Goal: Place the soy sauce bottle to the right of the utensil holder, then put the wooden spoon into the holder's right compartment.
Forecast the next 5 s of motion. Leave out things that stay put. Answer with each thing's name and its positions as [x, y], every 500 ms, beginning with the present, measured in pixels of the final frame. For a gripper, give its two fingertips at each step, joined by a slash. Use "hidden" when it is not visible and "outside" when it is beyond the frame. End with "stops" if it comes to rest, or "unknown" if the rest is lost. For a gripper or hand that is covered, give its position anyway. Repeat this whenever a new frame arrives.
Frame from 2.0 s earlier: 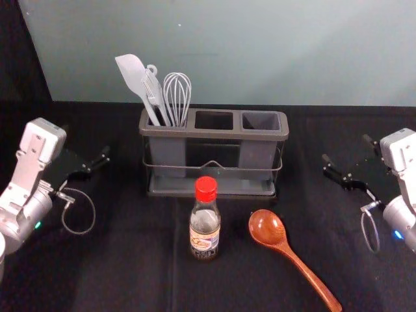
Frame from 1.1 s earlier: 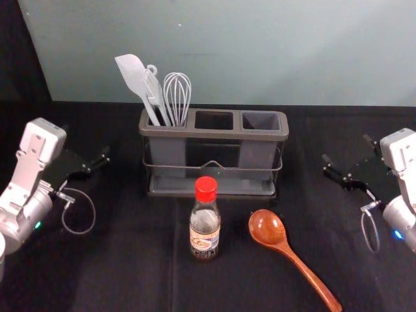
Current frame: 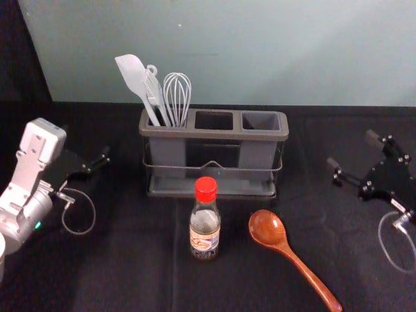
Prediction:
soy sauce bottle with red cap: [205, 220] [205, 220] [205, 220] [205, 220] [205, 220] [205, 220] [205, 220] [205, 220] [253, 208] [301, 195] [338, 177]
robot's right gripper: [329, 165]/[366, 138] [301, 205]/[325, 168] [256, 224]/[272, 183] [220, 227]/[233, 185] [198, 216]/[213, 176] [196, 213]/[210, 176] [199, 204]/[207, 184] [201, 201]/[207, 186] [216, 189]/[222, 172] [301, 179]/[308, 165] [344, 156]/[354, 144]

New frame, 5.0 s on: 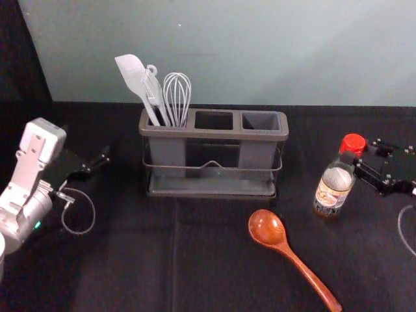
soy sauce bottle with red cap: [338, 177] [318, 168] [312, 161] [307, 156] [304, 155] stops
robot's right gripper: [344, 156]/[354, 144] [322, 147]/[331, 136] [316, 140]/[324, 129] [310, 134]/[318, 124] [306, 132]/[314, 122] [306, 133]/[314, 123] [302, 137]/[319, 118] [300, 140]/[322, 116] [306, 133]/[329, 106] [313, 139]/[338, 104] [277, 203]/[298, 169]

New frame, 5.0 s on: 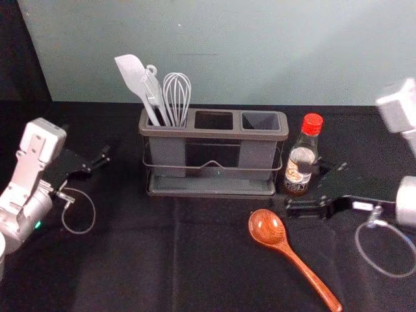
wooden spoon: [289, 253] [289, 253] [289, 253] [289, 253] [289, 253] [289, 253] [289, 253] [289, 253] [289, 253] [285, 233] [281, 187]
robot's right gripper: [277, 203]/[298, 169] [258, 234]/[279, 201] [261, 240]/[282, 210] [259, 247]/[281, 217] [256, 246]/[278, 217] [254, 246]/[276, 217] [251, 246]/[273, 217] [251, 247]/[273, 217] [253, 244]/[271, 219] [252, 229]/[272, 204] [248, 174]/[271, 147]

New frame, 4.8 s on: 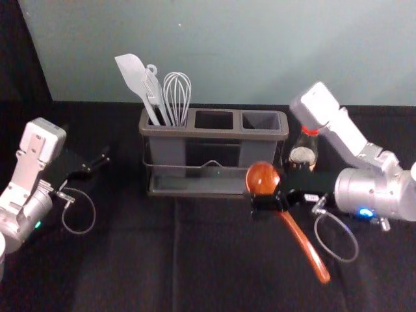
wooden spoon: [281, 212] [281, 151] [275, 96] [266, 58] [261, 37] [258, 40] [257, 51] [258, 74] [256, 101] [257, 110] [257, 116]
robot's right gripper: [248, 200]/[269, 174] [249, 135]/[276, 106] [247, 75]/[281, 46] [238, 34]/[275, 8] [236, 13]/outside [232, 13]/outside [231, 28]/[266, 7] [233, 53]/[267, 32] [232, 79]/[264, 58] [234, 88]/[265, 68] [233, 89]/[267, 68]

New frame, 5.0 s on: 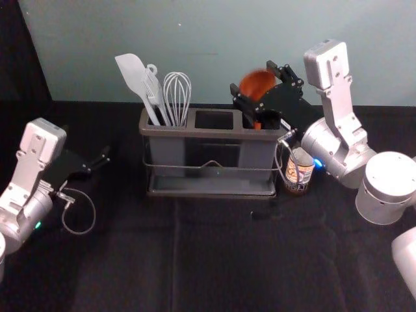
robot's right gripper: [233, 89]/[267, 68] [231, 91]/[268, 66] [235, 81]/[275, 56] [251, 73]/[291, 47] [272, 110]/[306, 80] [283, 159]/[311, 126] [271, 191]/[297, 159] [260, 197]/[287, 166] stops

